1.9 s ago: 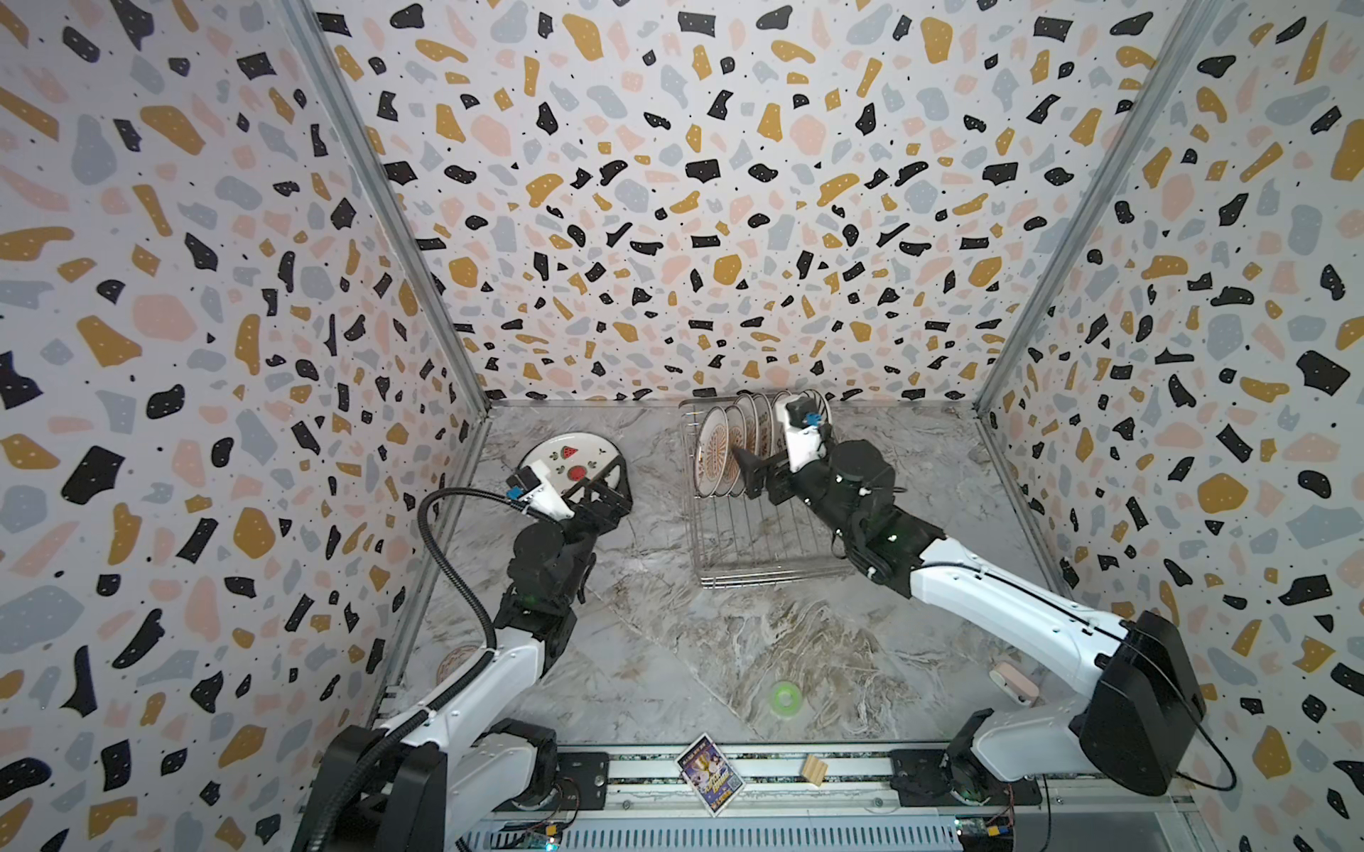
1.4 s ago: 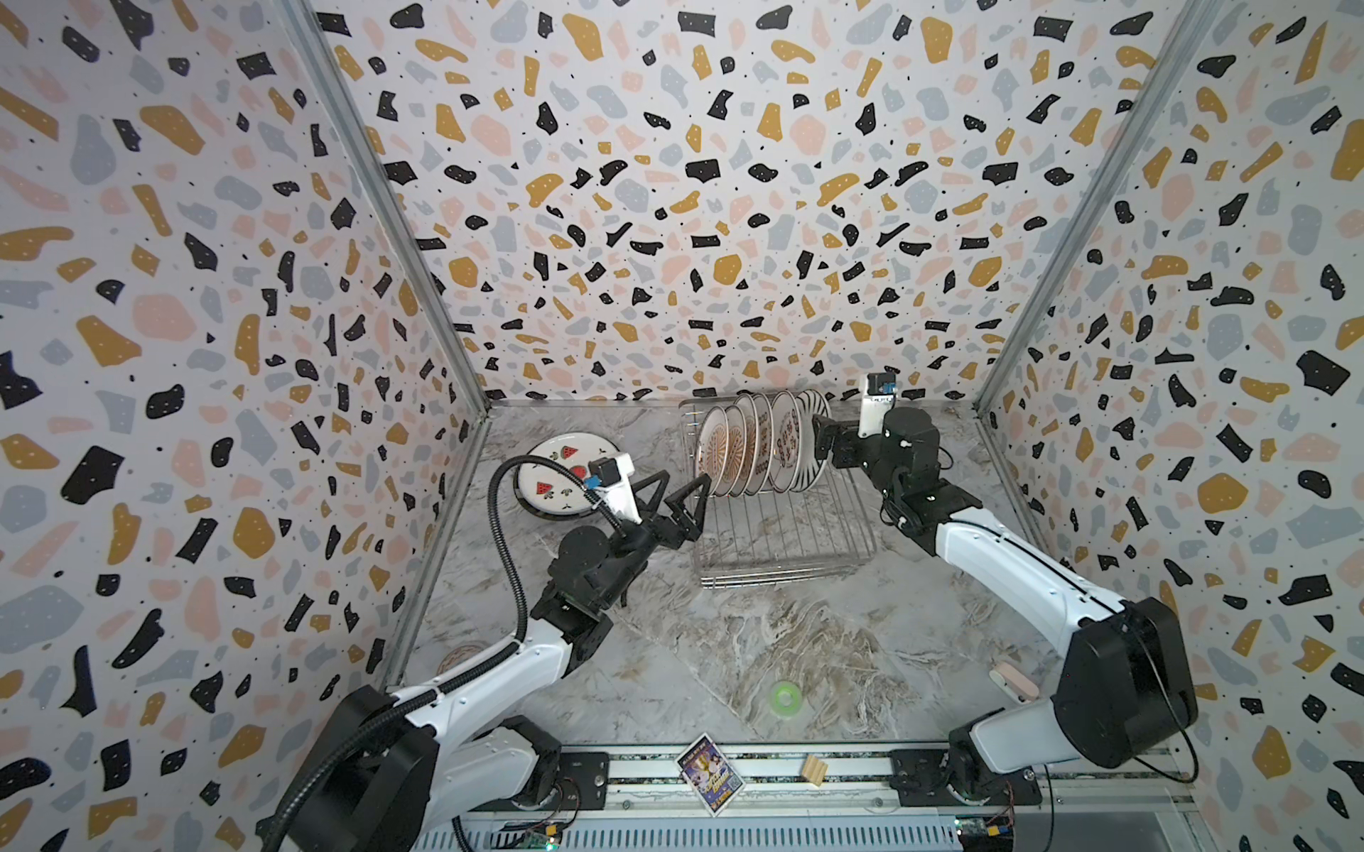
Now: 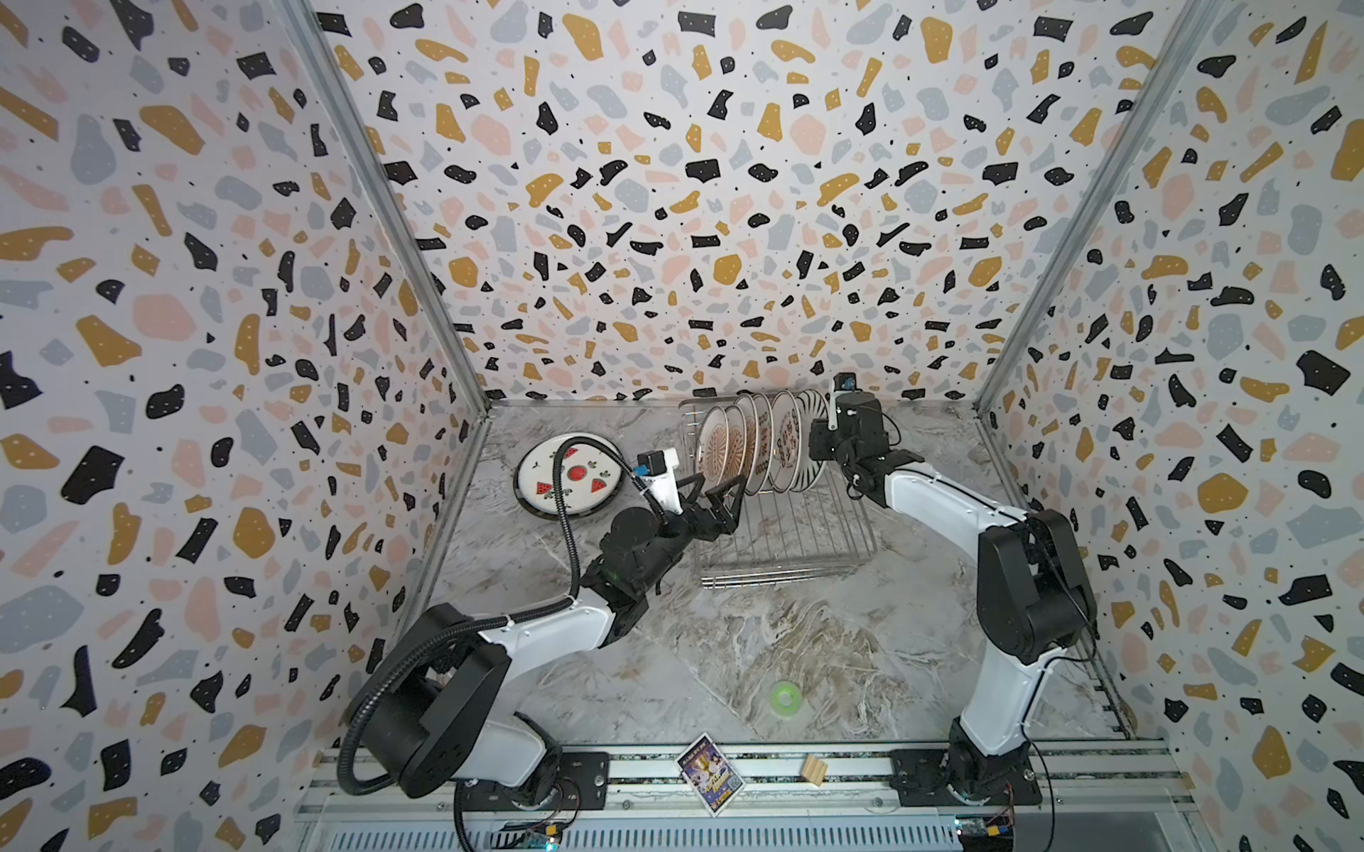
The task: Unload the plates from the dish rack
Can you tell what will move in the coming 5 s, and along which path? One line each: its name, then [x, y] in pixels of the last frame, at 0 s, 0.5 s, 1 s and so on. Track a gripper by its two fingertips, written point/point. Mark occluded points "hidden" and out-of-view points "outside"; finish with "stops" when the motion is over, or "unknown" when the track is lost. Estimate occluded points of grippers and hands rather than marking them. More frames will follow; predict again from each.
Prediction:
black-striped white plate: [810, 441] [810, 441] [810, 441] [810, 441] [813, 441] [833, 447] [857, 472] [846, 483] [827, 494] [813, 497] [811, 495]
robot's left gripper: [705, 476]/[745, 479] [709, 476]/[750, 478] [710, 474]/[751, 475] [706, 474]/[748, 475] [699, 469]/[742, 471] [702, 470]/[744, 473] [700, 474]/[742, 484] [729, 485]/[763, 500] [764, 489]/[795, 502] [775, 491]/[787, 494] [775, 489]/[779, 489]
robot's right gripper: [812, 426]/[834, 426] [811, 432]/[824, 432] [813, 424]/[821, 424] [813, 422]/[820, 422] [821, 422]/[828, 422] [850, 431]/[858, 430] [890, 459]/[897, 460] [899, 470]/[904, 471] [865, 472]/[867, 472] [850, 475]/[852, 475] [847, 472]/[849, 472]

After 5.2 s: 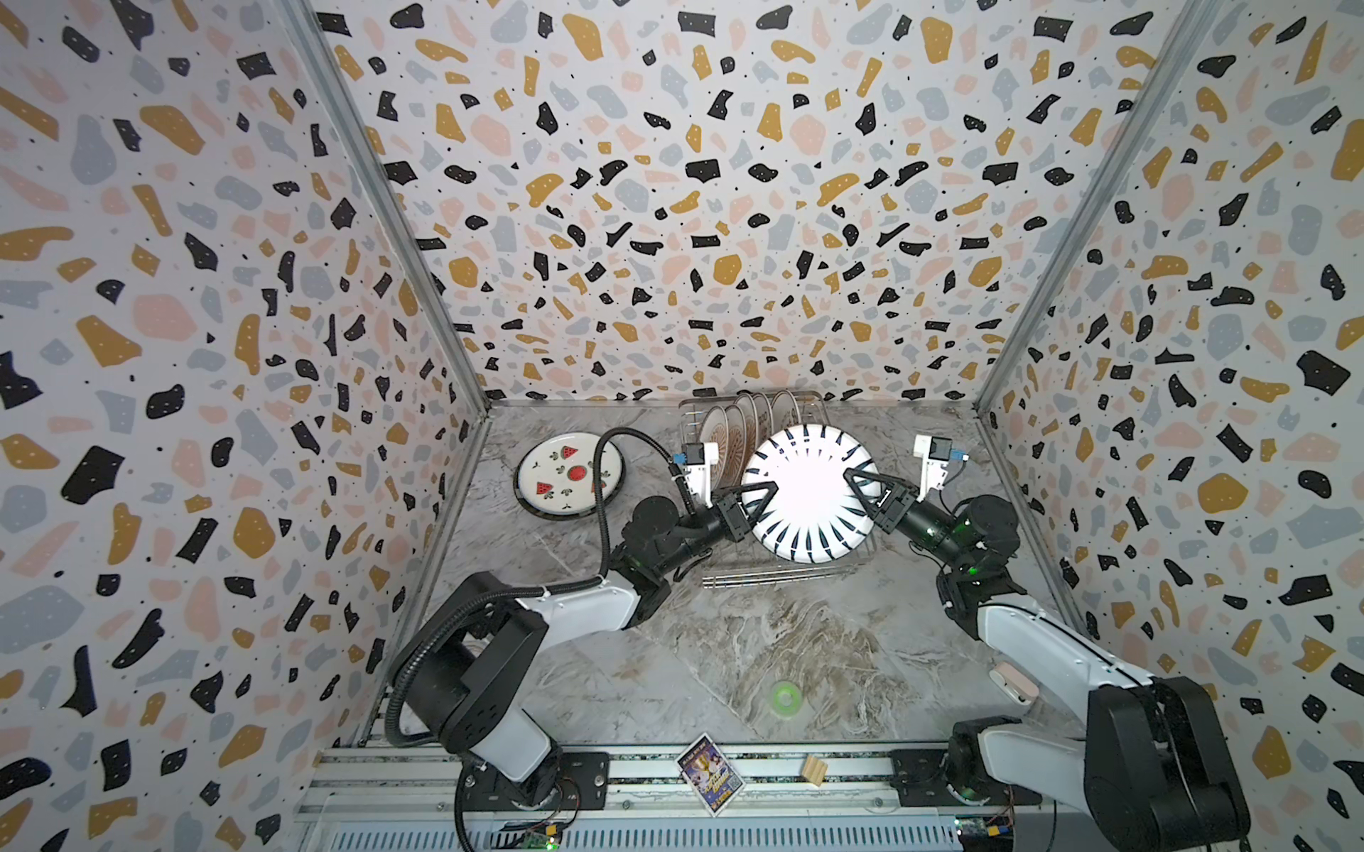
black-striped white plate: [810, 494] [806, 496] [801, 496] [772, 489] [729, 482] [674, 474] [621, 479] [580, 486] [563, 494] [558, 481] [561, 478]
robot's left gripper: [774, 488]/[778, 488] [772, 490]/[775, 490] [765, 488]/[768, 487] [738, 484]/[740, 483] [698, 484]/[700, 483] [639, 482]/[642, 480] [581, 495]/[583, 492] [556, 507]/[557, 503] [541, 521]/[541, 516] [541, 504]/[542, 500] [544, 496]/[545, 491]
robot's right gripper: [845, 472]/[848, 471] [833, 477]/[843, 474] [827, 470]/[850, 464] [821, 471]/[847, 466] [800, 470]/[830, 460] [739, 470]/[773, 450] [681, 464]/[719, 439] [626, 473]/[665, 442] [600, 487]/[638, 456] stops

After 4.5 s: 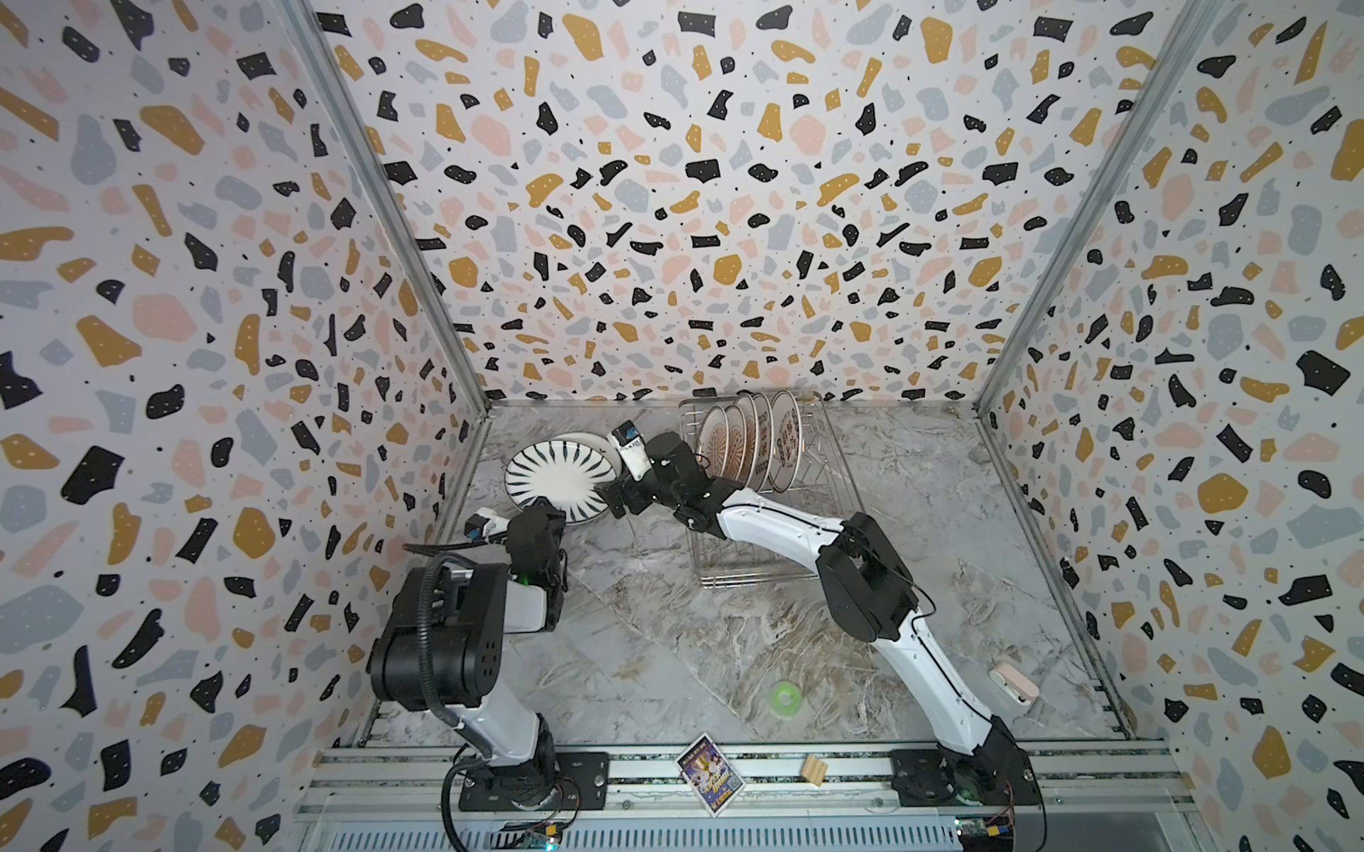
robot's left gripper: [541, 504]/[542, 500] [544, 496]/[545, 491] [543, 493]/[545, 487] [541, 510]/[546, 494] [536, 508]/[545, 484] [526, 511]/[539, 478] [511, 497]/[532, 453] [622, 474]/[659, 464] [683, 492]/[718, 496] stops
robot's right gripper: [594, 489]/[631, 460] [600, 482]/[638, 456] [601, 487]/[638, 462] [605, 497]/[642, 472] [604, 496]/[641, 469] [606, 505]/[643, 477] [613, 484]/[654, 447] [707, 458]/[756, 433] [768, 445]/[801, 435] [750, 426]/[767, 422] [749, 429]/[762, 426]

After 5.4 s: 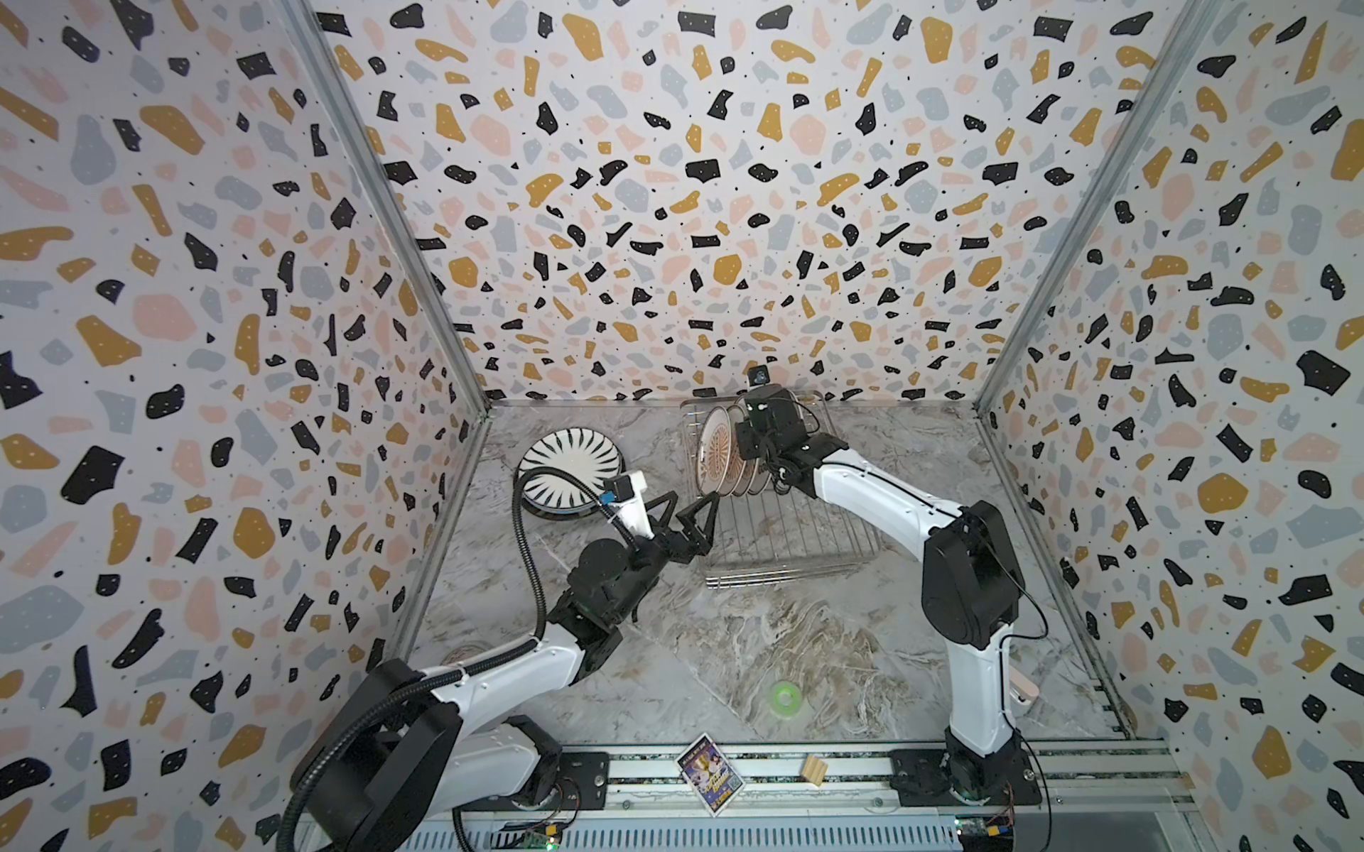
white plate with orange sunburst: [748, 441] [748, 441] [748, 441] [748, 441] [750, 439] [757, 442] [777, 455] [799, 479] [791, 498] stops
robot's left gripper: [676, 494]/[716, 496] [658, 503]/[700, 504] [649, 512]/[692, 511] [649, 515]/[691, 514] [648, 516]/[690, 515] [652, 515]/[692, 515] [664, 519]/[703, 522] [683, 521]/[719, 530] [711, 519]/[742, 529] [737, 521]/[742, 522] [735, 515]/[738, 515]
robot's right gripper: [750, 423]/[760, 420] [746, 421]/[757, 419] [749, 421]/[755, 419] [750, 414]/[756, 412] [764, 409]/[768, 408] [773, 406]/[777, 405] [814, 433]/[819, 432] [845, 454]/[849, 454] [835, 469]/[838, 468] stops

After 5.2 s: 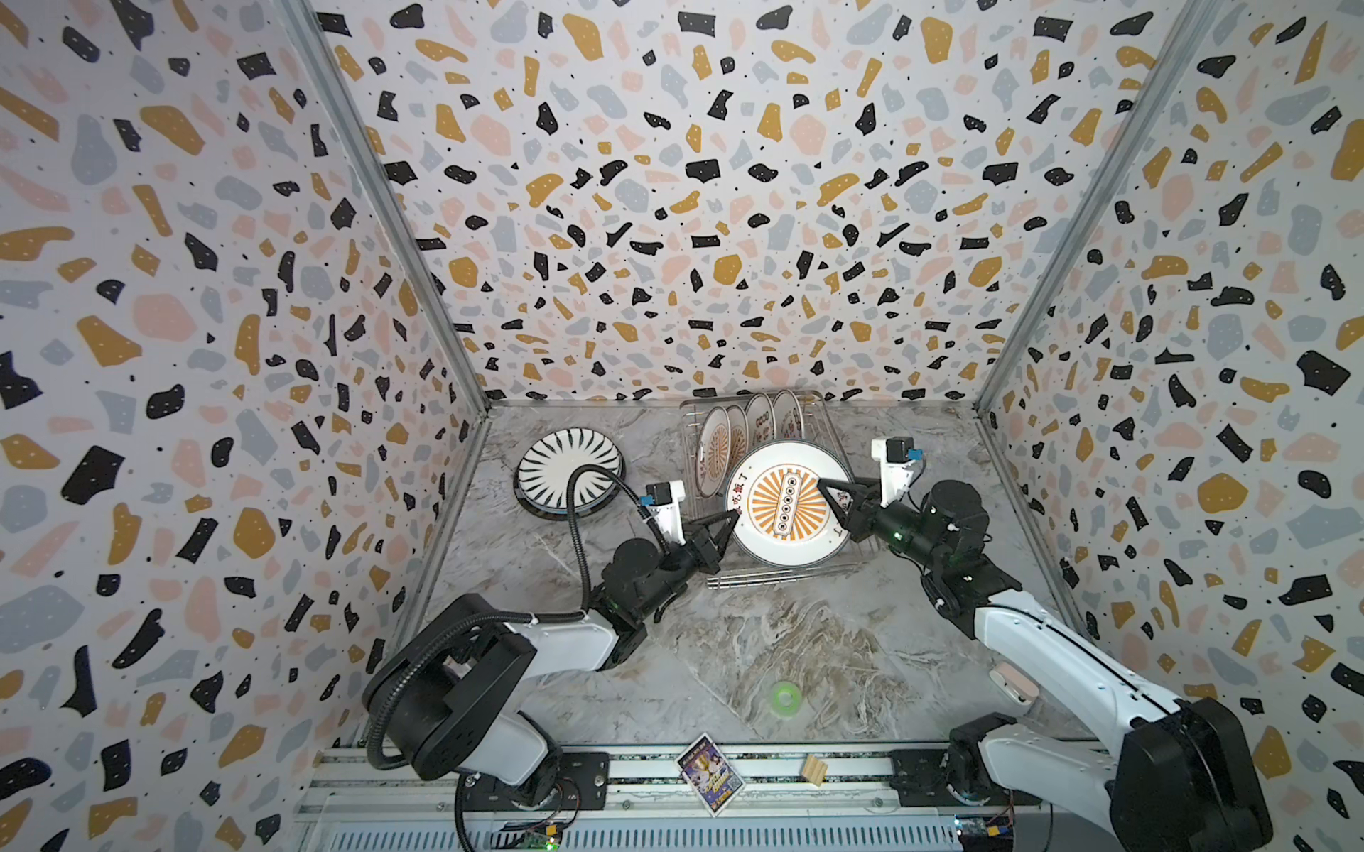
white plate with orange sunburst: [786, 505] [783, 507] [778, 505] [750, 505] [698, 507] [645, 508] [618, 525] [613, 548] [613, 560] stops
robot's left gripper: [736, 515]/[738, 515] [734, 517]/[736, 517] [732, 515]/[735, 515] [702, 518]/[704, 518] [645, 513]/[647, 512] [593, 527]/[594, 525] [582, 561]/[583, 559] [580, 582]/[581, 580] [583, 598]/[584, 595] [585, 600]/[592, 585] [561, 602]/[578, 559]
robot's right gripper: [817, 484]/[827, 480] [812, 485]/[818, 483] [806, 484]/[813, 481] [790, 495]/[814, 486] [753, 513]/[796, 492] [699, 535]/[741, 502] [652, 556]/[688, 516] [620, 562]/[663, 522] [611, 567]/[654, 525] [612, 572]/[654, 532] [631, 567]/[673, 521]

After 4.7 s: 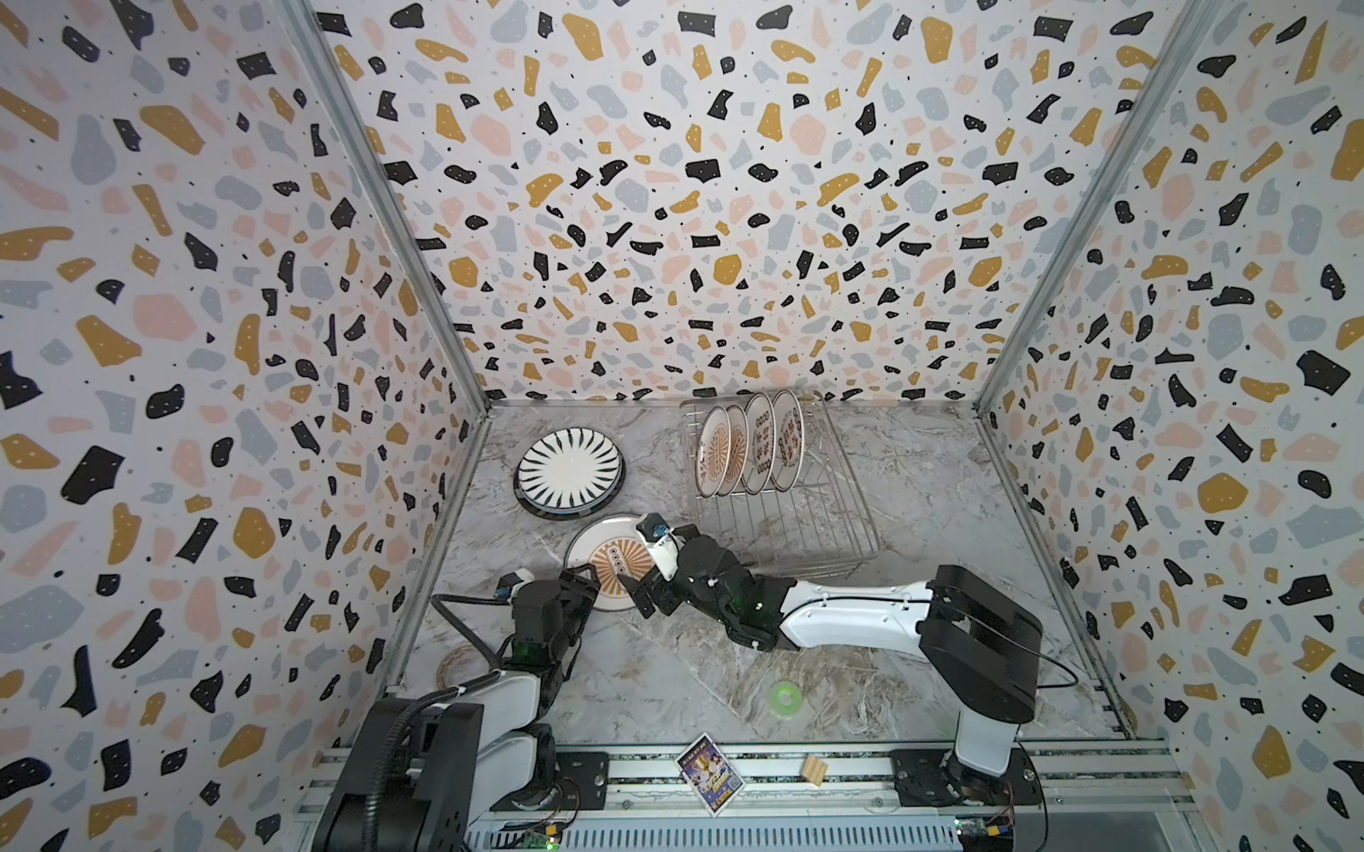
white plate with red characters: [761, 443] [761, 443] [761, 443] [761, 443] [761, 443] [761, 440] [762, 438] [770, 436] [786, 443] [791, 472] [778, 496]
robot's left gripper: [579, 598]/[591, 568] [545, 597]/[564, 552] [574, 542]/[601, 521] [679, 509]/[718, 512] [708, 515]/[745, 517] [709, 512]/[745, 514] [703, 516]/[739, 516] [696, 519]/[733, 518] [687, 513]/[725, 513] [689, 521]/[728, 532] [695, 534]/[732, 546]
robot's right gripper: [619, 576]/[661, 535] [667, 546]/[708, 503] [767, 464]/[812, 444] [768, 431]/[797, 426] [760, 427]/[778, 424] [765, 428]/[773, 427] [766, 425]/[771, 424] [778, 420]/[783, 419] [810, 435]/[816, 434] [844, 459]/[849, 458] [812, 484]/[815, 483]

